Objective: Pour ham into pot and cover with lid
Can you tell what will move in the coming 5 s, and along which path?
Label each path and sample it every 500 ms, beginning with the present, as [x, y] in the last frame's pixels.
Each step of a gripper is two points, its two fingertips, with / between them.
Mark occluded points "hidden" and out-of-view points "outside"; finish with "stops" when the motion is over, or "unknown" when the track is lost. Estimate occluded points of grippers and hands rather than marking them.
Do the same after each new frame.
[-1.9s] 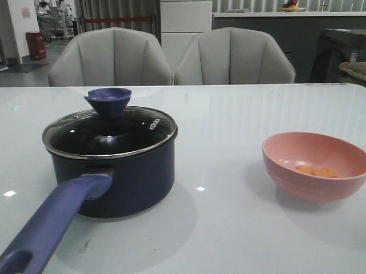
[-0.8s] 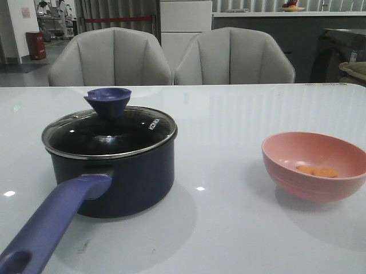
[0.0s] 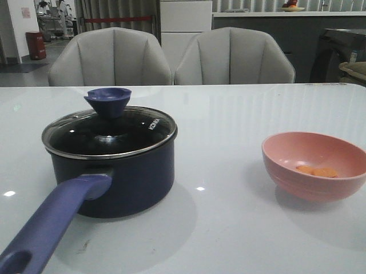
glass lid with blue knob: [110, 128] [110, 128] [110, 128] [110, 128] [110, 128] [110, 128] [110, 128] [111, 127] [124, 111] [64, 85] [11, 124]
robot's left gripper: outside outside outside outside [68, 46]/[114, 41] [98, 71]/[141, 69] [106, 102]/[149, 101] [114, 99]/[145, 98] [122, 86]/[152, 83] [77, 49]/[106, 44] outside

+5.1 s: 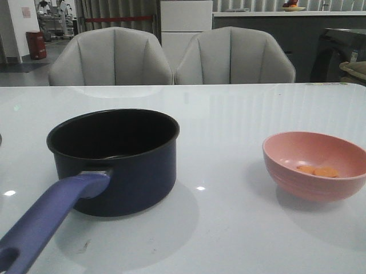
glass lid with blue knob: [1, 139] [6, 172] [7, 179] stops
pink bowl: [315, 166] [315, 166] [315, 166] [315, 166] [315, 166] [315, 166] [315, 166] [315, 166] [315, 166] [313, 164] [295, 127]
orange ham slices: [317, 174] [317, 174] [317, 174] [317, 174] [317, 174] [317, 174] [317, 174] [317, 174] [317, 174] [315, 172] [295, 139]
robot's right gripper: outside outside outside outside outside outside outside outside [361, 127]/outside [348, 164]/outside [346, 138]/[360, 140]

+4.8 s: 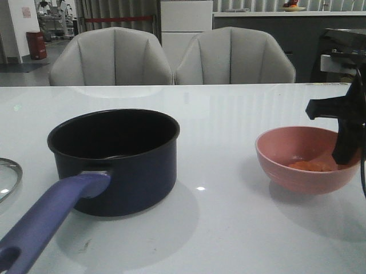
pink bowl: [308, 160] [270, 67] [160, 23] [117, 17] [96, 19] [129, 27] [234, 49] [294, 127] [303, 160] stops
orange ham slices: [311, 170] [266, 82] [162, 53] [128, 73] hidden hidden hidden hidden hidden hidden hidden
robot's right gripper: [350, 160]/[363, 161] [301, 62]/[313, 62] [191, 3]/[202, 0] outside outside [168, 22]/[179, 21] [274, 44]/[284, 46] [339, 128]/[351, 129] [329, 159]/[354, 159] [327, 80]/[358, 79] outside

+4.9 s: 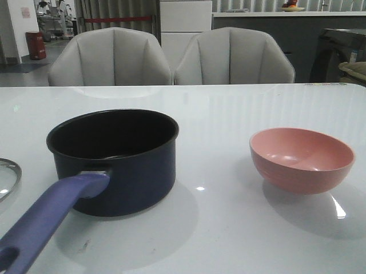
glass lid with blue knob: [7, 179] [7, 179] [7, 179] [7, 179] [7, 179] [7, 179] [7, 179] [7, 179] [7, 180] [9, 174] [22, 129]

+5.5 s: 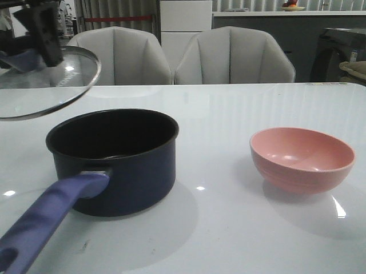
glass lid with blue knob: [35, 82] [67, 94] [99, 106] [108, 116] [106, 124] [106, 128] stops
robot's left gripper: [23, 54]/[52, 51] [98, 71]/[125, 69] [113, 80]/[139, 79] [108, 85]/[133, 85] [104, 91]/[135, 92] [100, 69]/[132, 70] outside outside outside stops

